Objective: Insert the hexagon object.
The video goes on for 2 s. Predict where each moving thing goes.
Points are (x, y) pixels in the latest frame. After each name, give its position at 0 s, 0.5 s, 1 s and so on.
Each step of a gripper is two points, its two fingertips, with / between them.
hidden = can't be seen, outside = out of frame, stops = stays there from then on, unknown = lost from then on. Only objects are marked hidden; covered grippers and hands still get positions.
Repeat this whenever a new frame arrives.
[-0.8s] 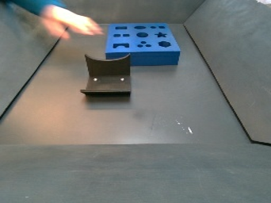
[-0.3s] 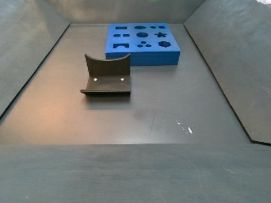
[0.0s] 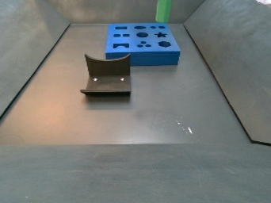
green hexagonal peg: (164, 3) (171, 21) (168, 28) (168, 34) (161, 43)
robot gripper: outside (163, 18)/(179, 18) (160, 25)/(176, 25) (161, 31)/(176, 31) (155, 42)/(169, 42)

